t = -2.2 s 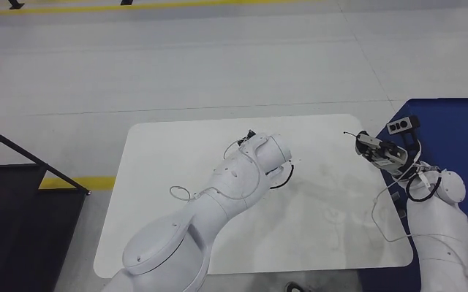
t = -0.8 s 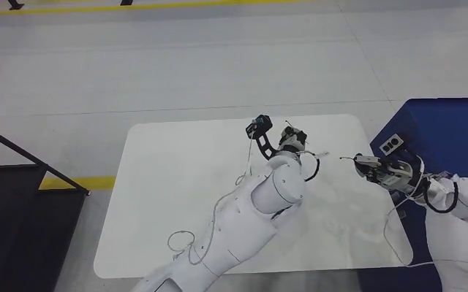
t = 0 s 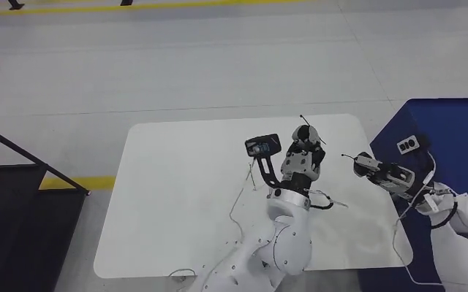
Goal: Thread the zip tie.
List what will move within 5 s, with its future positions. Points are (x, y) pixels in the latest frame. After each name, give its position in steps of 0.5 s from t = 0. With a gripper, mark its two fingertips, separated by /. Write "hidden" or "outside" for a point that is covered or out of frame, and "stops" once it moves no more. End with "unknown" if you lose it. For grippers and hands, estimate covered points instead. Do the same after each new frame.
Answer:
black zip tie: (313, 130) (320, 137) (326, 140) (332, 144) (336, 147) (332, 148) (331, 149) (333, 148) (333, 147) (332, 149) (334, 151)
black zip tie: (358, 161) (350, 167) (352, 168) (353, 170) stops
robot's left gripper: (313, 125)/(313, 125) (321, 132)/(321, 132) (329, 136)/(329, 136) (330, 137)/(331, 137) (338, 140)/(338, 140) (333, 144)/(334, 144) (333, 144)/(333, 144) (334, 143)/(335, 143) (334, 142)/(334, 142) (333, 143)/(334, 143) (336, 146)/(337, 147)
robot's right gripper: (354, 158)/(354, 158) (347, 165)/(347, 165) (349, 168)/(349, 168) stops

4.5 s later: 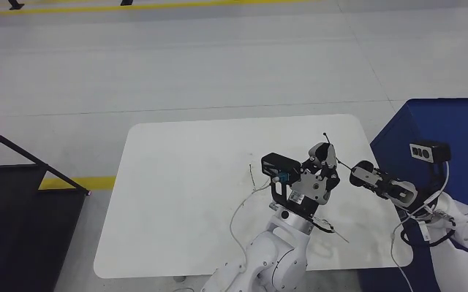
black zip tie: (332, 149) (334, 151) (336, 153) (335, 152) (345, 140) (355, 129) (356, 124) (347, 126) stops
black zip tie: (354, 171) (355, 169) (357, 168) (355, 170) (362, 163) (368, 154) (368, 149) (361, 151) (358, 153) stops
robot's left gripper: (333, 143)/(334, 143) (336, 146)/(337, 147) (337, 148)/(337, 148) (336, 147)/(341, 148) (335, 147)/(342, 149) (306, 145)/(357, 160) (281, 139)/(350, 162) (298, 147)/(366, 177) (320, 146)/(352, 159) (334, 150)/(354, 158) (338, 147)/(352, 152)
robot's right gripper: (351, 169)/(351, 169) (351, 168)/(350, 168) (353, 167)/(352, 166) (352, 168)/(352, 168) (361, 161)/(361, 161) (362, 157)/(362, 157) (367, 147)/(366, 147) (360, 147)/(360, 147) (356, 151)/(356, 151) stops

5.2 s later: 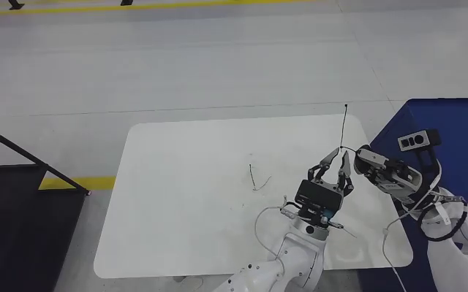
black zip tie: (344, 128) (347, 128) (338, 132) (348, 142) (357, 151) (366, 155) (374, 152) (373, 152) (360, 166) (337, 186) (368, 207)
black zip tie: (358, 153) (358, 151) (360, 147) (369, 141) (377, 134) (382, 131) (380, 134) (376, 137) (361, 148) (330, 168) (353, 195)
robot's left gripper: (340, 146)/(349, 150) (344, 147)/(345, 147) (351, 152)/(352, 153) (351, 160)/(352, 161) (349, 165)/(350, 165) (358, 174)/(358, 175) (363, 181)/(363, 181) (315, 148)/(356, 167) (283, 145)/(344, 164) stops
robot's right gripper: (356, 151)/(356, 151) (356, 151)/(356, 151) (360, 146)/(359, 146) (370, 138)/(370, 138) (383, 130)/(383, 130) (391, 125)/(390, 126) (394, 123)/(393, 123) (379, 130)/(378, 130) (367, 136)/(366, 136) (312, 164)/(311, 164) (374, 159)/(373, 159)

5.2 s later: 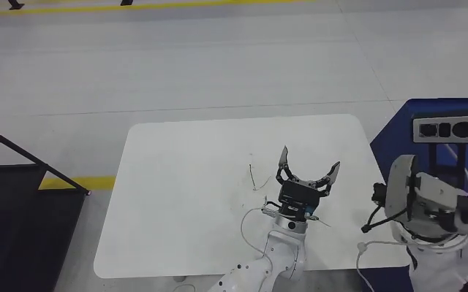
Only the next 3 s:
black zip tie: (397, 215) (344, 187) (339, 182) (299, 150) (275, 155) (262, 182) (260, 188)
black zip tie: (379, 207) (342, 168) (339, 165) (297, 136) (273, 142) (261, 171) (258, 177)
robot's left gripper: (283, 145)/(344, 164) (258, 133)/(321, 150) (200, 129)/(266, 151) stops
robot's right gripper: (415, 183)/(413, 183) (347, 150)/(346, 150) (345, 148)/(344, 148) (324, 98)/(324, 99) (262, 156)/(262, 156) (265, 135)/(266, 161) (341, 118)/(314, 130)

